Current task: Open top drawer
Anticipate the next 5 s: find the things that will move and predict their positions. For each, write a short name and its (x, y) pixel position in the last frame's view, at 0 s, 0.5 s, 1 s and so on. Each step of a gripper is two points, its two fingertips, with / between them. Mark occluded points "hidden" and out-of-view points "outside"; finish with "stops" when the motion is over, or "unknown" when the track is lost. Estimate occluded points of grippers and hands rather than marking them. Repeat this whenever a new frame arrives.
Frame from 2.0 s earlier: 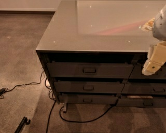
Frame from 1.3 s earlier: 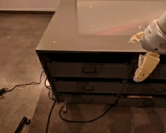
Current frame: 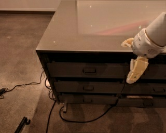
robot gripper: (122, 45)/(128, 82) (122, 47)/(127, 83) (120, 50)/(124, 84) (117, 54)/(122, 86) (110, 59)/(115, 88) (103, 63)/(108, 90) (104, 64)/(108, 90) (103, 63)/(105, 88) (101, 64)/(102, 88) (100, 66)/(101, 89) (100, 67)/(101, 88)

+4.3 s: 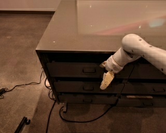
robot gripper: (100, 66)/(101, 89) (100, 67)/(101, 88) (100, 65)/(101, 87) (101, 63)/(101, 86) (101, 60)/(101, 85) (101, 58)/(99, 85) (101, 57)/(99, 85) (100, 58)/(98, 85) (99, 59)/(96, 84) (100, 59)/(96, 83) (99, 61)/(96, 81)

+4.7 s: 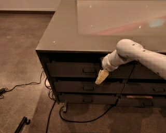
robot gripper: (100, 59)/(96, 83) (99, 62)/(96, 79) (98, 65)/(96, 77) (98, 68)/(97, 76) (97, 71)/(97, 75) (97, 71)/(97, 74) (96, 71)/(97, 73) (99, 64)/(97, 79) (101, 59)/(97, 84) (99, 62)/(96, 82) (97, 64)/(95, 81)

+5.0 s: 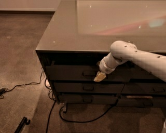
grey drawer with metal handle: (90, 71) (90, 74) (90, 76) (90, 77) (90, 77) (90, 76) (90, 75) (90, 75) (90, 75) (90, 76) (90, 77)
green chip bag: (88, 53) (88, 56) (89, 58) (89, 60) (89, 59) (89, 58) (89, 57) (89, 57) (89, 57) (89, 58) (89, 60)
robot gripper: (97, 64)/(95, 81) (96, 69)/(95, 80) (96, 73)/(95, 81) (96, 75)/(96, 83) (96, 75)/(95, 82) (97, 69)/(96, 86) (99, 64)/(97, 90) (100, 67)/(98, 93) (100, 71)/(99, 97) (100, 73)/(99, 93) (100, 75)/(99, 88)

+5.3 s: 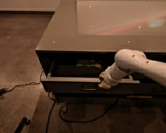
grey drawer with metal handle: (90, 78) (90, 80) (91, 82) (91, 85) stops
green chip bag: (89, 61) (89, 63) (89, 66) (89, 69) stops
robot gripper: (99, 77)/(99, 85) (99, 80)/(99, 88) (100, 77)/(101, 96) (101, 74)/(103, 104) (100, 75)/(103, 105) (102, 73)/(104, 100) (104, 70)/(105, 95) (103, 77)/(104, 87) (103, 82)/(103, 83) (104, 83)/(104, 85) (105, 84)/(105, 86)

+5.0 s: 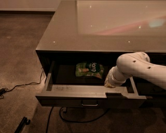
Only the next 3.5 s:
grey drawer with metal handle: (91, 86) (91, 87) (91, 87) (91, 88) (91, 90) stops
green chip bag: (89, 70) (90, 71) (90, 71) (90, 73) (90, 74) stops
robot gripper: (105, 84)/(105, 86) (106, 87)/(106, 89) (107, 91)/(108, 93) (108, 94)/(109, 96) (108, 96)/(109, 98) stops

